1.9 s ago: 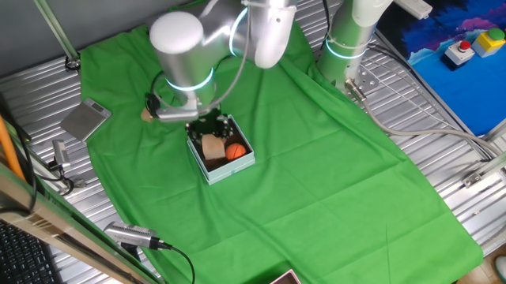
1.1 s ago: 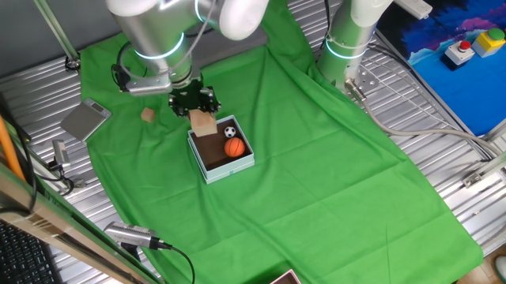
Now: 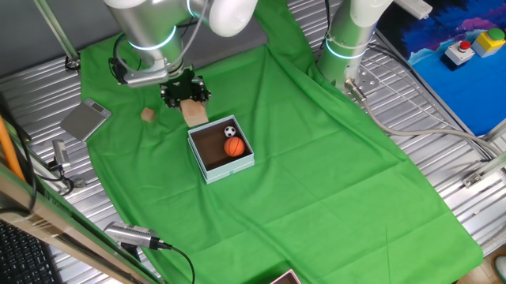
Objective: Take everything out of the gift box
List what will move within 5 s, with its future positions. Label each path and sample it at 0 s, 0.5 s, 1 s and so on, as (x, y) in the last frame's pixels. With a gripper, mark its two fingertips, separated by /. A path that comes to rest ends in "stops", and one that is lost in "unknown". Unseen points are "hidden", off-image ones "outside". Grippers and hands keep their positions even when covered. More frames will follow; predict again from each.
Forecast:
large wooden block: (194, 112) (193, 112) (193, 112) (189, 110) (180, 104) (171, 104) (167, 105) stops
gripper: (202, 104)/(182, 109) (201, 105)/(182, 108) (201, 106)/(182, 107) (200, 105)/(181, 106) (186, 97)/(168, 99) (178, 99)/(160, 101) (174, 99)/(156, 102) stops

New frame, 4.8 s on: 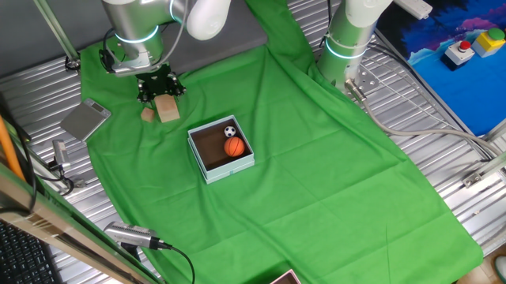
gripper: (174, 101)/(156, 105) (174, 101)/(156, 105) (174, 101)/(156, 105) (182, 103)/(160, 107) (183, 106)/(163, 108) (184, 106)/(164, 108) (183, 106)/(166, 107) (181, 106)/(168, 108) (187, 114)/(174, 115) (210, 126)/(197, 126) (218, 127)/(205, 126)

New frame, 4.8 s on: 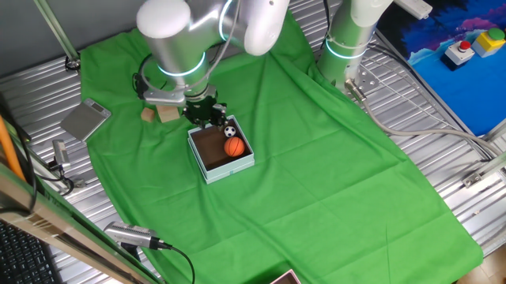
gripper: (218, 127)/(205, 127) (219, 127)/(206, 127) (221, 127)/(208, 127) (221, 127)/(208, 128) (221, 126)/(208, 128) (224, 131)/(211, 132) (227, 131)/(214, 133) stops

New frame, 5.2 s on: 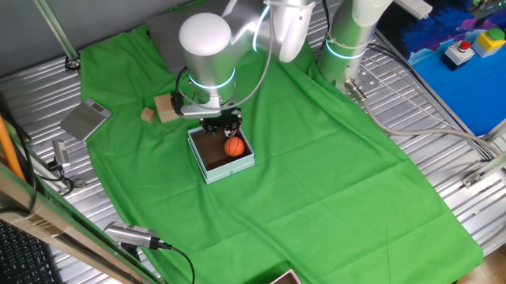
small orange basketball: (234, 147) (234, 147) (235, 146) (236, 145) (236, 144) (236, 144) (234, 143) (231, 141) (228, 139) (222, 138) (221, 137)
gripper: (229, 132)/(217, 133) (228, 134)/(215, 135) (227, 136)/(214, 137) (223, 136)/(219, 136) (223, 133)/(223, 133) (226, 130)/(226, 130) (225, 130)/(222, 131) (226, 127)/(212, 130) stops

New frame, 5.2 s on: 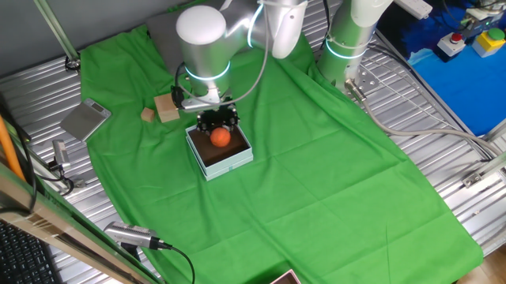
yellow box with green button: (489, 43) (489, 43) (489, 43) (489, 43) (489, 43) (489, 43) (489, 43) (486, 40) (478, 34) (475, 27) (474, 24)

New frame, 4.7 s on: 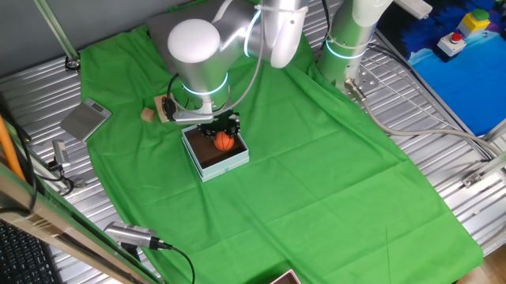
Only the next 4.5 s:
gripper: (229, 136)/(216, 137) (228, 134)/(220, 134) (224, 134)/(224, 134) (230, 129)/(219, 130) (232, 125)/(218, 126) (234, 124)/(215, 125) (233, 128)/(214, 129) (229, 133)/(210, 135) (228, 136)/(209, 138) (230, 138)/(211, 139)

